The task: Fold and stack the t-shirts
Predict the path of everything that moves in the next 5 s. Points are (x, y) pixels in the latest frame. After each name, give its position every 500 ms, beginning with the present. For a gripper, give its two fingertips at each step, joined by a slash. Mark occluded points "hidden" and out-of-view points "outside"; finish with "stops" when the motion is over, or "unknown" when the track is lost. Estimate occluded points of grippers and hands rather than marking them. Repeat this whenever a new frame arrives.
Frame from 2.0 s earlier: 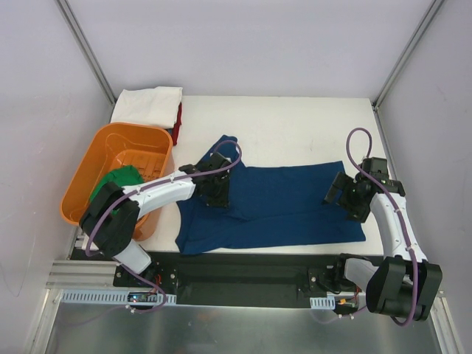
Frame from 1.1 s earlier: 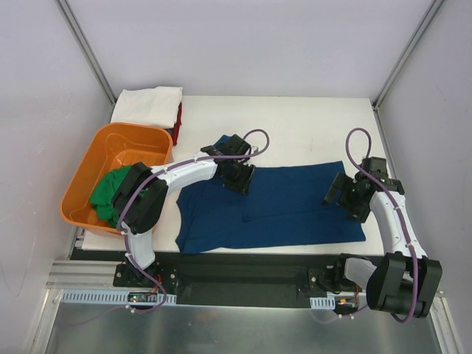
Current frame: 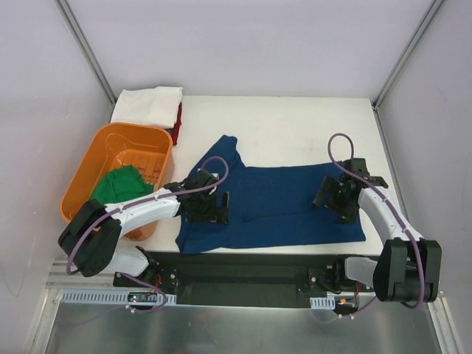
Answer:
robot's left gripper: (204, 222)/(228, 223) (201, 227)/(225, 226) (213, 160)/(238, 161) (213, 135)/(226, 135) (213, 137)/(226, 137) (219, 138)/(219, 138) (217, 135)/(217, 135) (209, 130)/(210, 130) (206, 135)/(206, 135) (207, 134)/(208, 134) (212, 137)/(213, 137)
robot's right gripper: (313, 208)/(335, 221) (309, 217)/(331, 230) (314, 197)/(336, 209) (317, 200)/(340, 212) (317, 202)/(341, 213) (317, 203)/(341, 214) (327, 191)/(351, 202) (331, 162)/(355, 172) (330, 154)/(350, 164) (330, 156)/(340, 160) (335, 161)/(335, 161)

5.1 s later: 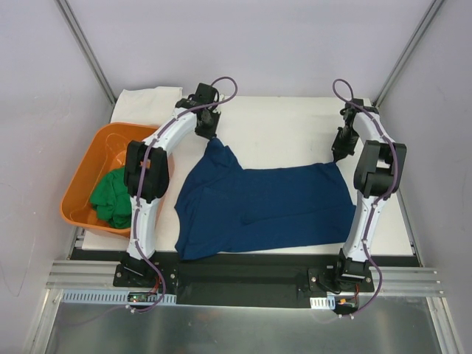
navy blue t-shirt: (257, 206) (259, 208) (261, 213) (263, 217) stops
robot's left gripper: (213, 138)/(213, 138) (213, 155)/(213, 155) (208, 185)/(208, 186) (199, 199)/(199, 199) (193, 210)/(194, 210) (193, 230)/(193, 230) (178, 243)/(200, 236) (192, 218)/(216, 214) (203, 211)/(213, 210) (212, 211)/(213, 210) (229, 224)/(230, 224)
robot's right gripper: (336, 161)/(336, 161) (336, 170)/(336, 170) (347, 175)/(347, 175) (358, 183)/(358, 183) (360, 186)/(360, 186) (357, 193)/(357, 193) (346, 193)/(371, 204) (335, 181)/(358, 195) stops

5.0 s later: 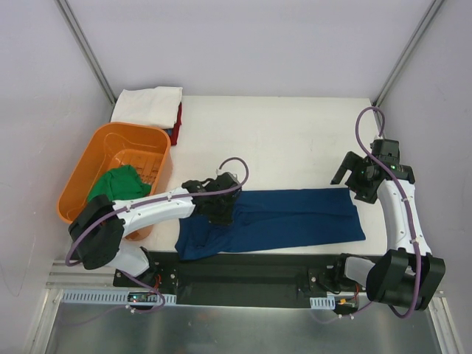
navy blue t-shirt: (265, 221) (265, 221) (265, 221) (267, 218) (273, 207) (279, 196) (285, 186) (283, 186) (278, 189) (273, 195) (271, 194)
robot's left gripper: (229, 224)/(230, 224) (239, 232)/(254, 237) (226, 225)/(251, 230) (219, 235)/(241, 232) (235, 192)/(254, 186) (228, 173)/(249, 170) (215, 181)/(237, 178) (224, 175)/(245, 170) (227, 162)/(247, 156) (241, 133)/(259, 127) (238, 121)/(255, 114)
robot's right gripper: (333, 182)/(355, 196) (334, 183)/(357, 196) (320, 184)/(343, 195) (298, 203)/(321, 207) (304, 201)/(329, 204) (309, 195)/(335, 199) (317, 193)/(339, 204) (312, 200)/(334, 212) (286, 220)/(308, 227) (224, 245)/(244, 237) (249, 206)/(274, 201)

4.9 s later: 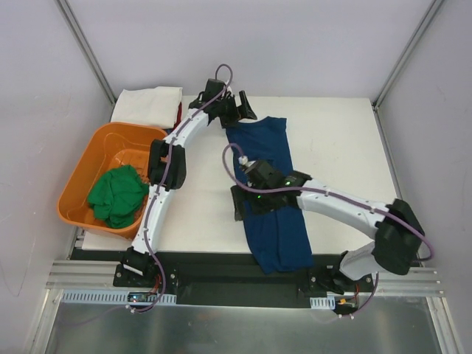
navy blue t-shirt: (271, 194) (271, 194) (269, 193) (264, 190) (260, 185) (258, 181) stops
robot's left gripper: (241, 124)/(257, 117) (231, 114)/(250, 111) (201, 188)/(222, 185) (194, 206)/(215, 202) (193, 203)/(215, 198) (201, 210)/(221, 207) (217, 237)/(238, 236) (227, 240)/(248, 240) (236, 246)/(246, 246) (243, 249)/(243, 249) (238, 250)/(238, 250)
robot's right gripper: (237, 218)/(259, 211) (269, 217)/(293, 214) (255, 190)/(279, 188) (253, 176)/(276, 176) (241, 156)/(263, 161) (257, 158)/(282, 160) (301, 200)/(328, 206) (304, 209)/(330, 215) (302, 209)/(327, 214) (296, 214)/(320, 219) (284, 246)/(306, 247)

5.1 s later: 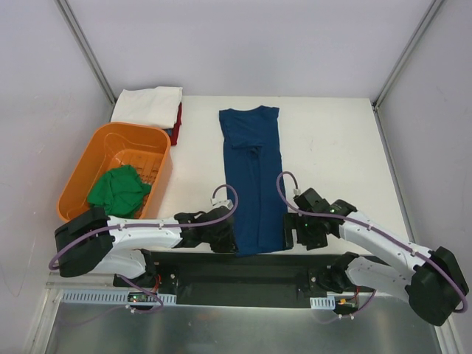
navy blue t-shirt: (254, 181) (254, 182) (254, 182) (254, 185) (254, 189) (252, 180) (254, 166) (253, 162) stops
robot's left gripper: (238, 250)/(238, 250) (237, 252)/(237, 252) (236, 253)/(236, 253) (234, 254)/(234, 254) (231, 259)/(232, 259) (233, 234)/(233, 234) (230, 191)/(231, 191) (228, 174)/(229, 174) (218, 171)/(234, 168) (206, 176)/(228, 171) (199, 206)/(220, 201)
robot's right gripper: (284, 248)/(307, 248) (280, 247)/(297, 246) (286, 248)/(291, 248) (294, 248)/(294, 248) (286, 262)/(286, 262) (280, 226)/(280, 226) (283, 181)/(283, 181) (281, 163)/(281, 163) (275, 161)/(289, 162) (274, 168)/(298, 170) (269, 189)/(292, 188)

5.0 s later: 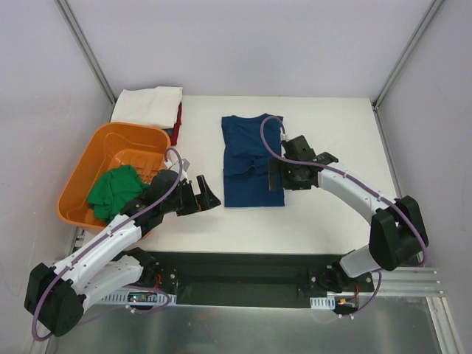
navy blue t-shirt: (254, 161) (254, 160) (253, 156) (252, 148) (252, 148) (252, 148) (251, 167) (247, 182) stops
robot's left gripper: (199, 206)/(220, 201) (198, 208)/(219, 203) (198, 212)/(218, 206) (199, 212)/(220, 205) (200, 210)/(220, 204) (198, 212)/(218, 206) (193, 219)/(214, 213) (190, 224)/(211, 217) (191, 228)/(213, 220) (197, 223)/(219, 216) (206, 219)/(213, 216)
robot's right gripper: (269, 189)/(292, 188) (242, 181)/(264, 179) (239, 166)/(260, 166) (237, 141)/(258, 143) (247, 153)/(269, 152) (244, 176)/(266, 174) (235, 201)/(258, 198) (233, 212)/(258, 210) (256, 227)/(281, 222) (257, 234)/(281, 226) (257, 237)/(280, 227)

